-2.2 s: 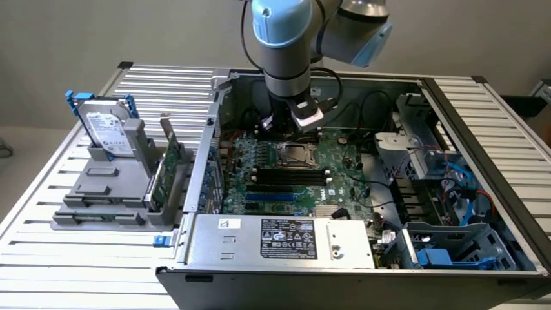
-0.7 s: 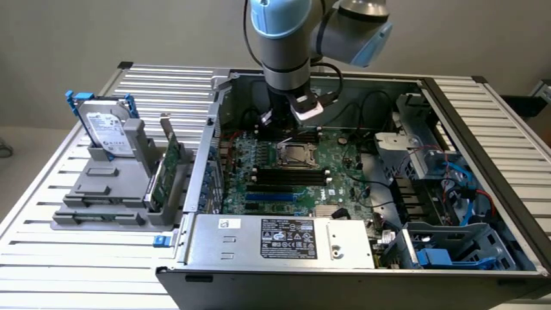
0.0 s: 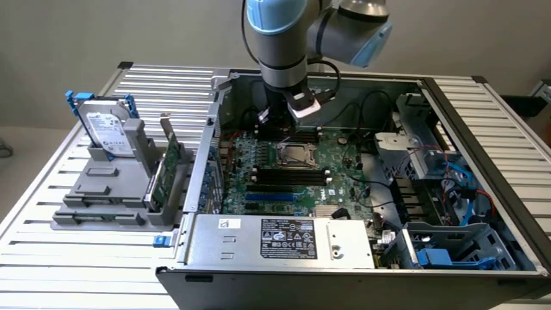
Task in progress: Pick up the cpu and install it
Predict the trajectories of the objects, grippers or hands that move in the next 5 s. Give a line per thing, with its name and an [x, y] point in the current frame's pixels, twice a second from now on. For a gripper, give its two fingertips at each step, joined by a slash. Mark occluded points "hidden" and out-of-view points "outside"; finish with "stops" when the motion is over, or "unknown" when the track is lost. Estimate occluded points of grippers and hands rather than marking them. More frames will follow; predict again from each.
gripper: [291, 132]/[291, 132] [289, 131]/[289, 131] [287, 131]/[287, 131] [285, 131]/[286, 131] [284, 131]/[284, 131] [282, 132]/[283, 132] stops

